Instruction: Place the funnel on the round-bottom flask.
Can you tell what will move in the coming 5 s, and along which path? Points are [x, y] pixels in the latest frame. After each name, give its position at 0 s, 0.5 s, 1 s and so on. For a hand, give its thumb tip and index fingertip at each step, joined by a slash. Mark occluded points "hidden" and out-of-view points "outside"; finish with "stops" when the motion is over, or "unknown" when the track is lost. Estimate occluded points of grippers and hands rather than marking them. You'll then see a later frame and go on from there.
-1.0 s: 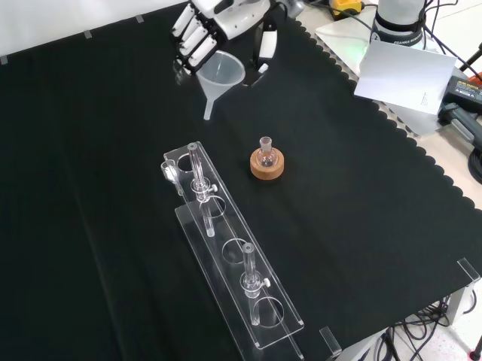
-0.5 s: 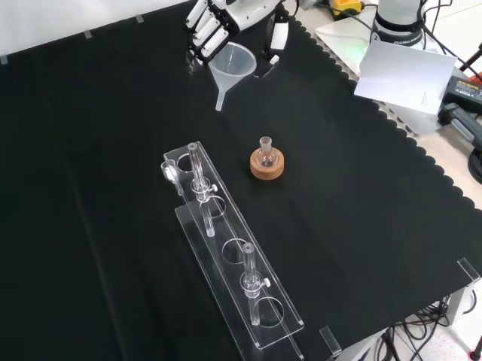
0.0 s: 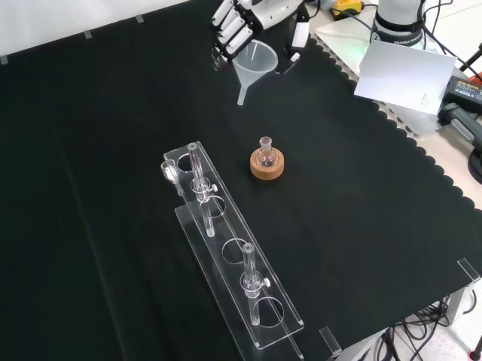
translucent plastic funnel: [253, 65] [264, 80] [267, 91] [269, 99] [271, 104] [271, 109] [271, 112] [270, 114] [269, 117] [268, 123] [267, 126]
white five-fingered robot hand: [279, 71]/[219, 66] [288, 85]/[232, 81] [291, 96]/[237, 92] [293, 103]/[240, 100] [294, 108]/[242, 106] [294, 113]/[242, 112] [294, 116]/[242, 117] [293, 118]/[241, 119] [292, 120]/[240, 121] [291, 125]/[239, 128] [291, 128]/[239, 132]

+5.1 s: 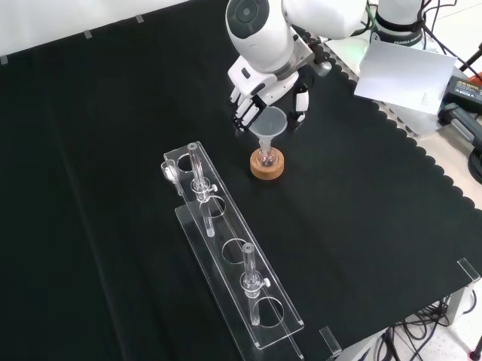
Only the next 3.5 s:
white five-fingered robot hand: [291, 129]/[239, 132] [293, 132]/[241, 136] [292, 132]/[241, 137] [294, 131]/[242, 136] [294, 131]/[240, 135] [292, 131]/[240, 135] [297, 131]/[239, 135] [303, 132]/[238, 136]

